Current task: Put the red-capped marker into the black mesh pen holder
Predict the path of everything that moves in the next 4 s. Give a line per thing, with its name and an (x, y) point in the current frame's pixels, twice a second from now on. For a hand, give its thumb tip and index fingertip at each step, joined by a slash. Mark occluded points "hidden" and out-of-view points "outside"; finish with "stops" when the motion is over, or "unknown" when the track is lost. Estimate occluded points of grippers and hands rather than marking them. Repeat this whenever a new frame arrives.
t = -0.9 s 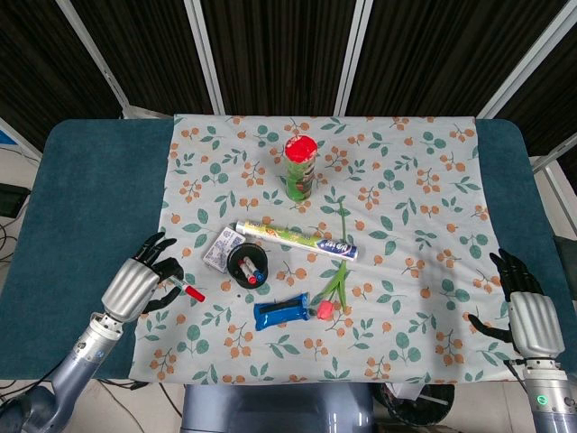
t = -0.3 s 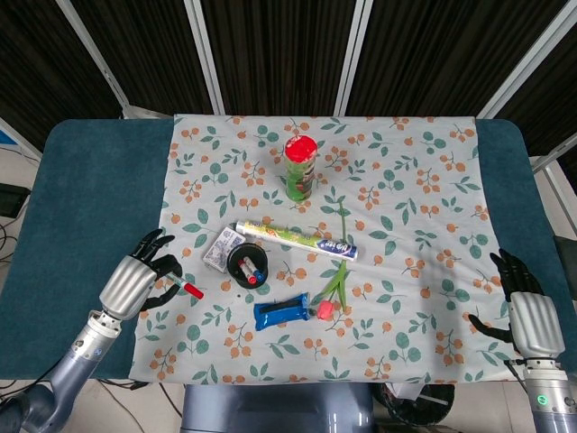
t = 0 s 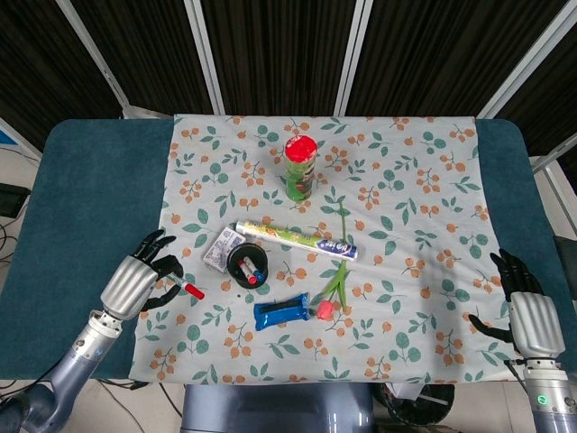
red-capped marker: (186, 285) (187, 286) (208, 279) (246, 263) (261, 261) (259, 262) stops
left robot hand: (179, 286)/(180, 275) (180, 287)/(182, 276) (202, 281)/(204, 269) (243, 269)/(241, 254) (261, 267)/(258, 252) (258, 268)/(254, 253) (245, 268)/(250, 241) (202, 270)/(207, 227) (147, 274)/(148, 215)

